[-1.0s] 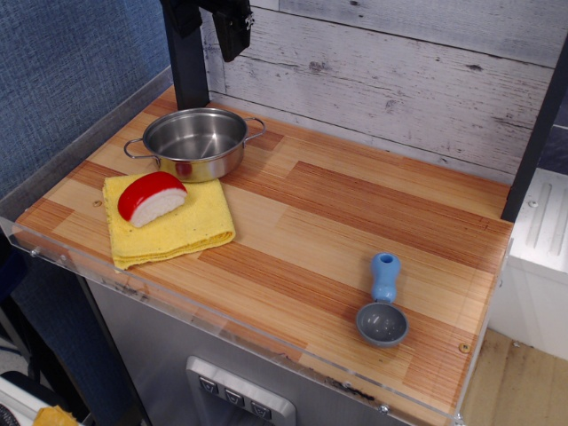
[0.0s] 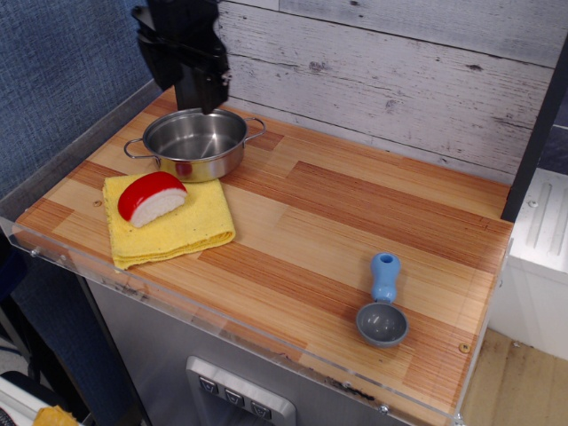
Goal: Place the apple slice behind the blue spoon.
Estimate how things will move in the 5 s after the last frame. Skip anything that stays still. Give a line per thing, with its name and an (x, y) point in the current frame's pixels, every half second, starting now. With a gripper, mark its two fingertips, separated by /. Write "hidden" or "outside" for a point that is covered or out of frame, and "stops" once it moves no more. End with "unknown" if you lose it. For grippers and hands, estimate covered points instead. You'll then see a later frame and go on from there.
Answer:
red and white apple slice: (153, 199) (153, 199) (153, 199) (153, 199) (154, 201) (154, 181) (155, 162) (187, 132) (286, 107) (358, 149) (391, 173)
black robot gripper: (164, 87)/(209, 111) (126, 129)/(167, 157) (100, 166)/(139, 197) (116, 196)/(151, 228) (125, 203)/(153, 231) (127, 186)/(155, 212) (128, 168)/(157, 194) (160, 139)/(191, 163) (258, 114)/(291, 137) (331, 156)/(361, 178) (364, 177)/(393, 203)

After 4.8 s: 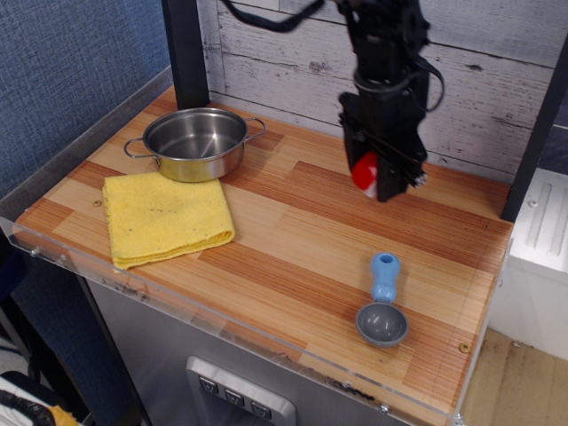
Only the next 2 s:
red and white apple slice: (384, 170) (402, 176) (420, 181) stops
black robot gripper: (357, 176)/(385, 200) (374, 179)/(406, 209) (390, 183)/(426, 217) (379, 159)/(419, 191) (342, 76)/(391, 105)

